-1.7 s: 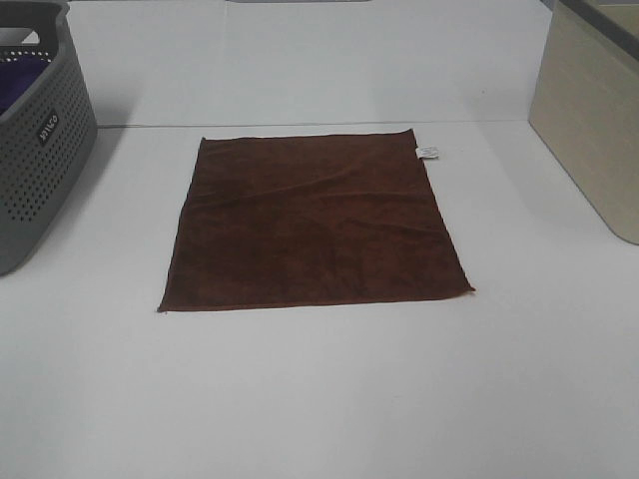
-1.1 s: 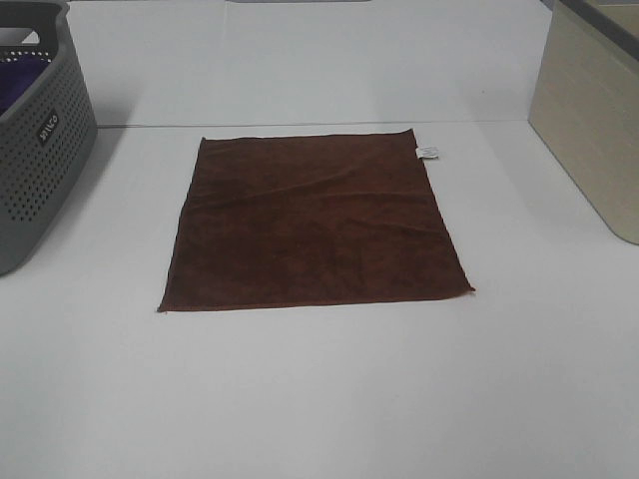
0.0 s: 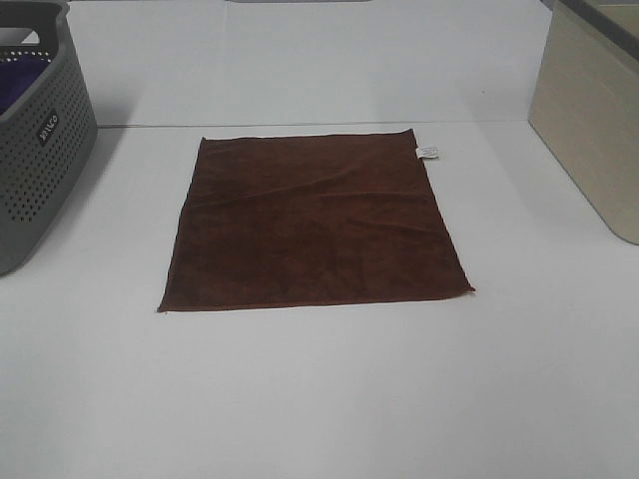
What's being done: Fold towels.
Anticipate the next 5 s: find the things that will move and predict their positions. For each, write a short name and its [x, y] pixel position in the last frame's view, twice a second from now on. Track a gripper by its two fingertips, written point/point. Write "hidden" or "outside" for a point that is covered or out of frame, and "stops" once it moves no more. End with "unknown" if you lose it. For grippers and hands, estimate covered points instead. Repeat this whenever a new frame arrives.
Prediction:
brown towel: [313, 224] [313, 224] [313, 224] [313, 224] [313, 224] [313, 224] [313, 224] [313, 224] [314, 223] [315, 223] [315, 236]
left gripper: outside outside outside outside outside outside outside outside [151, 256]/[98, 286] [202, 254]/[158, 280] [214, 276]/[181, 297]
right gripper: outside outside outside outside outside outside outside outside [489, 218]/[535, 241] [447, 235]/[486, 260] [434, 269]/[464, 290]

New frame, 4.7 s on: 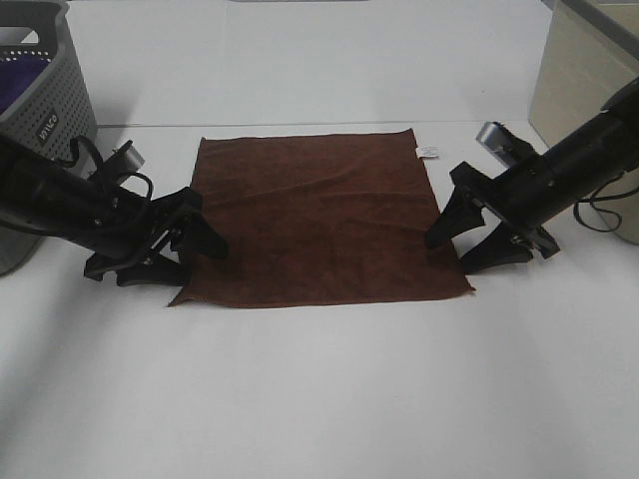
brown towel: [316, 223] [315, 248] [314, 274] [314, 267] [314, 238] [315, 223] [316, 224] [316, 226] [315, 226] [310, 226] [300, 221]
left gripper: [226, 252]/[186, 277] [204, 297]/[178, 315] [182, 342]/[170, 352] [184, 313]/[178, 319] [202, 233]/[196, 238] [215, 192]/[198, 199] [223, 194]/[182, 208] [231, 197]/[173, 216] [229, 205]/[192, 222] [215, 209]/[208, 216] [265, 168]/[258, 173]
right gripper: [427, 243]/[463, 269] [440, 291]/[465, 308] [452, 338]/[467, 347] [448, 306]/[456, 310] [432, 219]/[438, 224] [423, 170]/[438, 177] [422, 163]/[458, 176] [423, 160]/[477, 178] [431, 172]/[487, 189] [431, 171]/[486, 189] [427, 170]/[482, 189]

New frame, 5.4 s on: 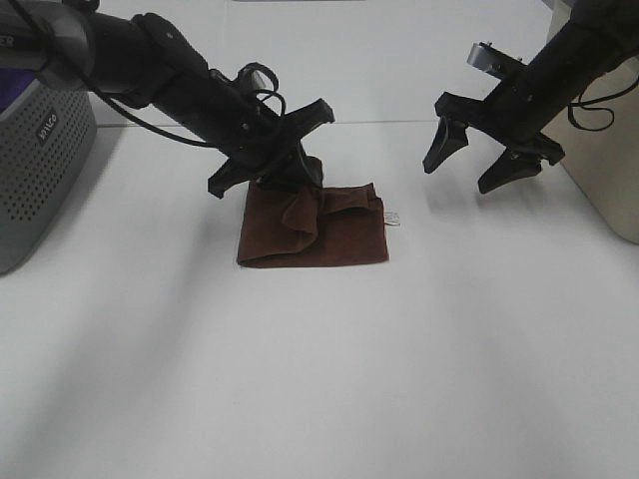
left gripper: [319, 185]/[312, 190] [340, 144]/[306, 161] [270, 124]/[228, 135] [234, 137]/[188, 139] [185, 81]/[132, 75] outside outside outside outside outside outside
right gripper: [426, 170]/[481, 190] [408, 163]/[459, 189] [327, 145]/[369, 179] [296, 164]/[330, 199] [306, 179]/[337, 216] [354, 113]/[403, 143] [471, 90]/[544, 105] outside outside outside outside

